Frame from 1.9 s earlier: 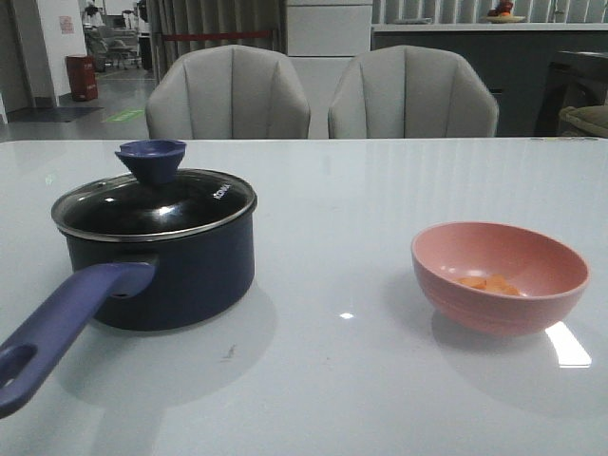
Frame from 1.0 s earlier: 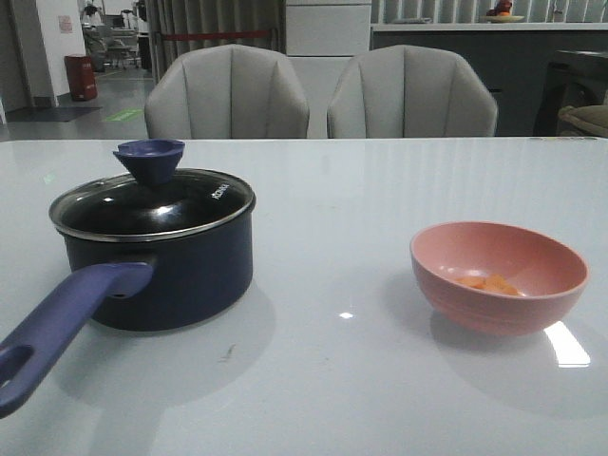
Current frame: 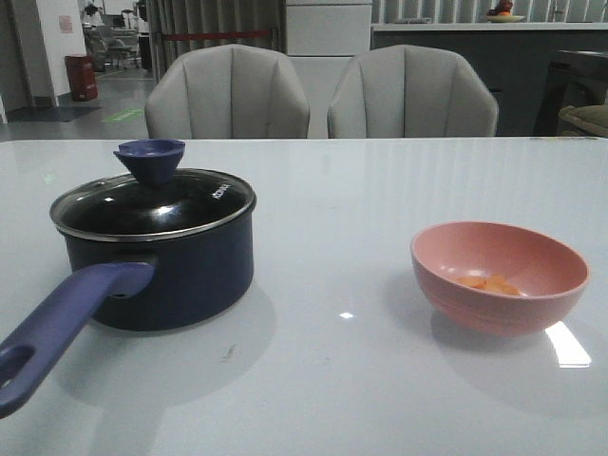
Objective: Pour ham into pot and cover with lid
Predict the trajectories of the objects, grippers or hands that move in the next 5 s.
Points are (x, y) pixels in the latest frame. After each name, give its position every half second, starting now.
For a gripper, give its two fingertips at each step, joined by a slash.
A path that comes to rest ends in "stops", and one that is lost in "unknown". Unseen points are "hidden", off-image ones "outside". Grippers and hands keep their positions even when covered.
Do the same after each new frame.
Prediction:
left gripper: outside outside outside (88, 143)/(175, 144) (106, 153)/(195, 151) (113, 166)/(201, 163) (117, 176)/(202, 173) (123, 177)/(201, 171) (126, 176)/(203, 170) (125, 173)/(202, 167) (124, 170)/(201, 165)

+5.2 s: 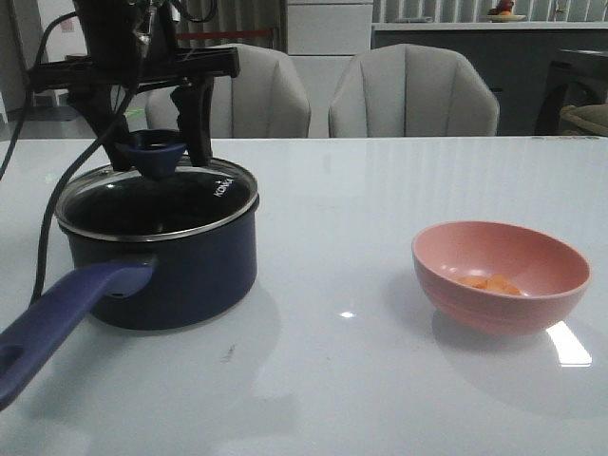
glass lid with blue knob: (157, 191) (103, 162) (37, 164) (8, 221) (13, 264) (19, 276) stops
left gripper: (123, 169)/(200, 164) (65, 141)/(144, 134) outside outside outside (0, 247)/(2, 242) (0, 236)/(3, 230) outside outside outside outside

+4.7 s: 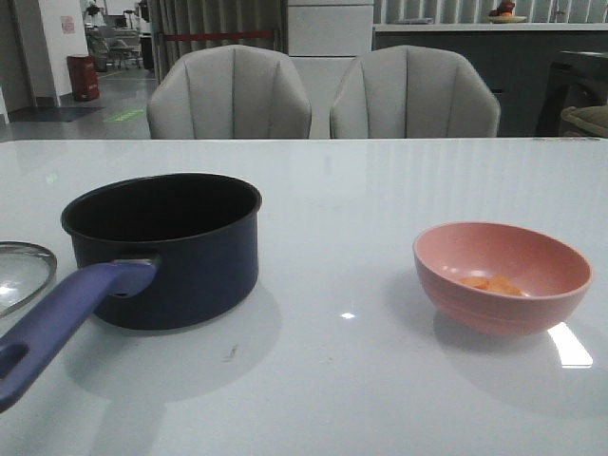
pink bowl: (500, 276) (500, 276) (500, 276) (500, 276) (497, 270) (495, 265) (422, 195) (255, 80) (169, 79) (141, 80) (107, 59)
orange ham slices: (490, 287) (490, 287) (490, 287) (490, 287) (488, 281) (486, 275) (415, 208) (252, 104) (175, 119) (148, 126) (122, 124)
right gripper: outside outside outside (594, 206)/(606, 214) (572, 230)/(593, 236) (550, 255)/(579, 258) (468, 202)/(503, 197) (307, 85)/(341, 77) (217, 74)/(246, 64) (165, 77)/(196, 60) (130, 80)/(164, 63)

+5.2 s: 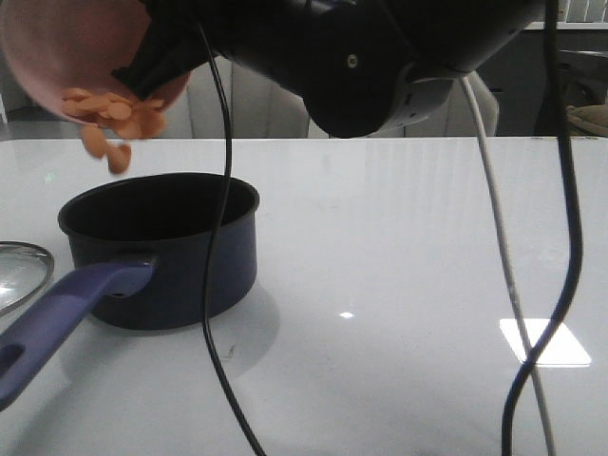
pink bowl: (95, 49) (127, 39) (122, 56) (190, 77) (409, 118) (475, 201) (475, 260) (473, 271) stops
right gripper: (122, 82)/(157, 65) (142, 71)/(177, 56) (167, 67)/(201, 56) (250, 78)/(286, 68) (451, 119)/(497, 104) (515, 201)/(559, 189) (506, 254)/(553, 246) (531, 167)/(578, 165) (562, 63)/(606, 66) outside outside

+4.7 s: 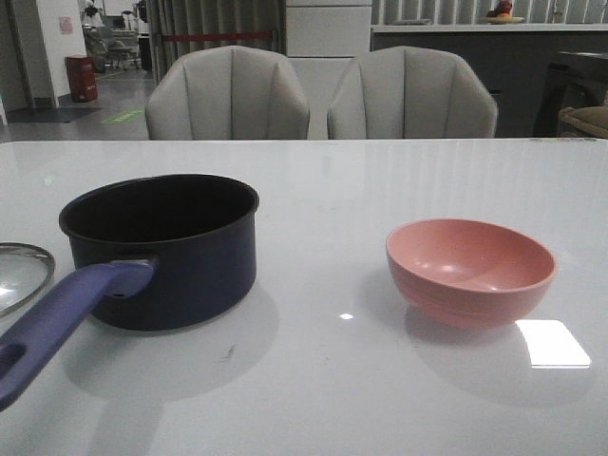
left gripper: outside outside outside outside outside outside (0, 232)/(0, 228) (0, 247)/(8, 243) (0, 257)/(8, 254) (0, 260)/(2, 257) (0, 259)/(0, 255)

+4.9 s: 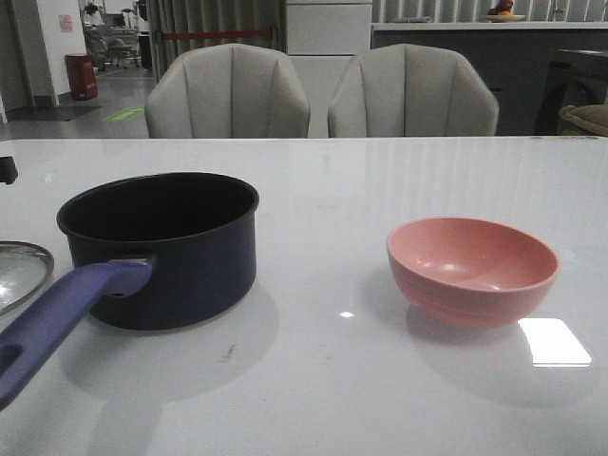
glass lid with blue knob: (19, 276) (20, 269) (19, 236) (18, 203) (59, 152) (110, 152) (140, 182) (147, 190) (148, 191) (151, 195) (155, 198)
left gripper: (0, 260)/(0, 256) (0, 251)/(0, 245) (0, 219)/(0, 214) (0, 186)/(0, 182) (25, 130)/(76, 129) (70, 127)/(143, 129) (104, 156)/(175, 159) (113, 166)/(184, 167) (114, 167)/(186, 168) (118, 172)/(190, 173) (121, 176)/(194, 176)

